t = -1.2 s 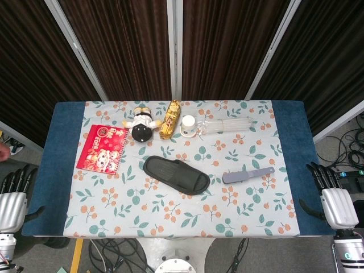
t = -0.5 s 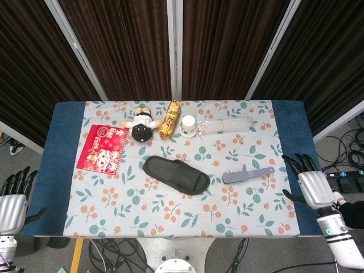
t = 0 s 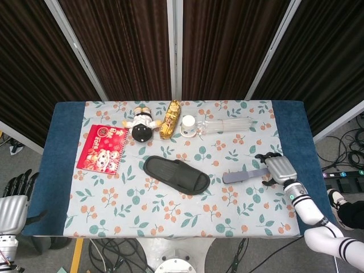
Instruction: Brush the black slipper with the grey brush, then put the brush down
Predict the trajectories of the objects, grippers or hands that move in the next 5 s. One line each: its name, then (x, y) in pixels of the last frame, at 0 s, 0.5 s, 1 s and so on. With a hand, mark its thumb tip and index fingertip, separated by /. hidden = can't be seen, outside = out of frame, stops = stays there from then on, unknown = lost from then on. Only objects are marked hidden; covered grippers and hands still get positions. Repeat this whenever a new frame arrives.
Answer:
grey brush: (247, 175) (247, 175) (247, 176) (245, 175) (242, 173) (234, 163) (227, 159) (222, 160) (217, 164) (206, 170) (199, 174)
left robot hand: (47, 211)/(39, 173) (47, 212)/(38, 173) (46, 213)/(37, 174) (47, 213)/(37, 174) (47, 212)/(38, 173) (93, 189)/(97, 152) (139, 180)/(159, 151) (153, 181)/(175, 156) (154, 181)/(173, 159) stops
right robot hand: (263, 182)/(255, 157) (257, 181)/(253, 165) (254, 182)/(253, 170) (252, 180)/(251, 170) (251, 177)/(249, 168) (243, 167)/(241, 156) (237, 163)/(234, 153) (232, 164)/(229, 154) (227, 168)/(223, 158) (218, 173)/(213, 163) (212, 175)/(206, 166)

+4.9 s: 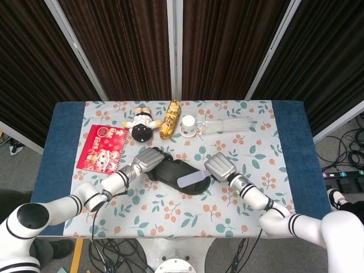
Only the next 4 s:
grey brush: (200, 176) (198, 168) (198, 175) (201, 171) (197, 175) (192, 171) (208, 174) (225, 163) (226, 161)
left robot hand: (155, 180)/(172, 159) (155, 181)/(173, 160) (155, 181)/(172, 159) (155, 181)/(172, 160) (154, 180)/(171, 159) (154, 181)/(171, 159) (154, 181)/(173, 158) (150, 177)/(171, 149) (131, 173)/(145, 139)
right robot hand: (212, 176)/(206, 167) (212, 169)/(205, 161) (210, 174)/(204, 165) (214, 170)/(207, 162) (210, 174)/(203, 165) (204, 169)/(196, 160) (220, 173)/(214, 164) (236, 166)/(231, 156) (240, 167)/(231, 145)

